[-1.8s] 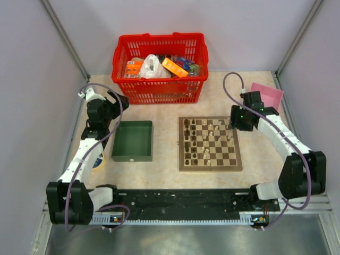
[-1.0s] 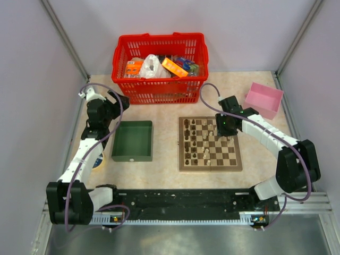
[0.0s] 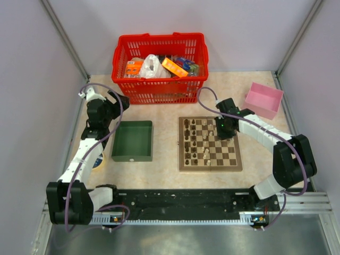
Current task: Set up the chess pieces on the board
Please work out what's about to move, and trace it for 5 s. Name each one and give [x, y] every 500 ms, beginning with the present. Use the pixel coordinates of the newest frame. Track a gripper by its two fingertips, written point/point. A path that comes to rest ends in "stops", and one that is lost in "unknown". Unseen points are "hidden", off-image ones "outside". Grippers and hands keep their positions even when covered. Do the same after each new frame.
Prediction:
white chess piece: [220, 138] hidden hidden hidden [230, 131] [230, 132] [230, 132] [230, 132] [230, 132] [230, 132] hidden
robot's right gripper: [218, 139]/[220, 139] [223, 130]/[224, 130] [230, 124]/[231, 124] [229, 126]/[231, 126] [229, 129]/[231, 129] [230, 130]/[231, 130] [229, 130]/[232, 130] [227, 130]/[235, 130] [231, 114]/[243, 115] [205, 139]/[214, 138] [204, 138]/[214, 137]

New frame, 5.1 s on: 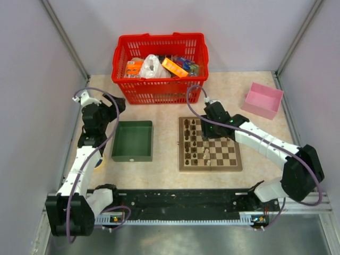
white chess piece: hidden [205, 134] [205, 134] [205, 134] hidden [231, 149] stops
robot's right gripper: [203, 135]/[212, 134] [202, 134]/[207, 133] [204, 133]/[209, 133] [204, 134]/[206, 134] [210, 127]/[211, 127] [228, 147]/[230, 147] [235, 148]/[237, 148] [234, 147]/[235, 147] stops

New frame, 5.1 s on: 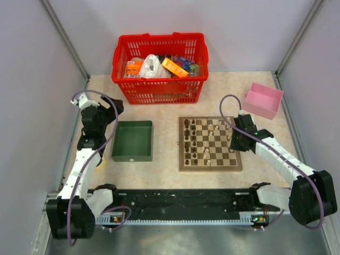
robot's right gripper: [232, 147]/[235, 148] [232, 134]/[237, 135] [201, 148]/[204, 148] [192, 160]/[196, 159] [193, 159]/[197, 158] [194, 160]/[197, 159] [195, 160]/[196, 160] [194, 161]/[197, 160] [197, 152]/[204, 150] [206, 148]/[212, 147] [206, 149]/[211, 148]

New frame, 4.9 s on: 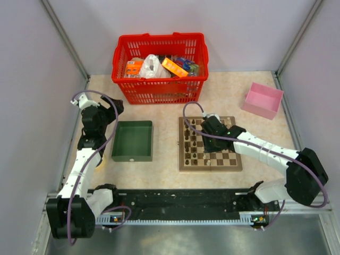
white chess piece: [207, 152] [207, 152] hidden hidden hidden [232, 156] stops
robot's right gripper: [206, 149]/[211, 148] [206, 150]/[209, 149] [210, 148]/[211, 148] [229, 152]/[230, 152] [234, 152]/[235, 152] stops

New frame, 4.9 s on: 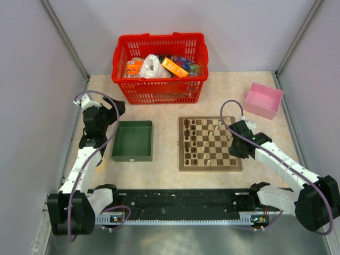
white chess piece: [209, 162] [209, 162] [209, 162] [209, 162] [209, 162] [209, 162] [209, 162] [209, 162] [212, 162] [226, 163] [234, 162]
robot's right gripper: [234, 153]/[236, 154] [234, 153]/[235, 153] [235, 153]/[236, 153] [232, 152]/[237, 154] [229, 136]/[237, 138] [208, 146]/[216, 146] [205, 160]/[212, 160] [207, 161]/[211, 161] [211, 160]/[213, 160] [232, 160]/[234, 160] [236, 159]/[237, 160]

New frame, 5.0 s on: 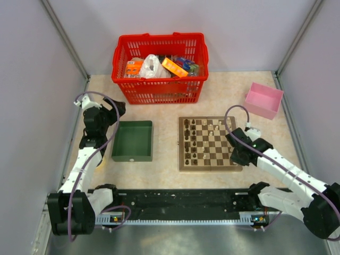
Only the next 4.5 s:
robot's right gripper: [236, 159]/[238, 160] [234, 158]/[236, 159] [234, 158]/[236, 159] [234, 158]/[237, 159] [235, 158]/[237, 159] [233, 154]/[240, 157] [222, 124]/[230, 126] [218, 120]/[224, 121] stops

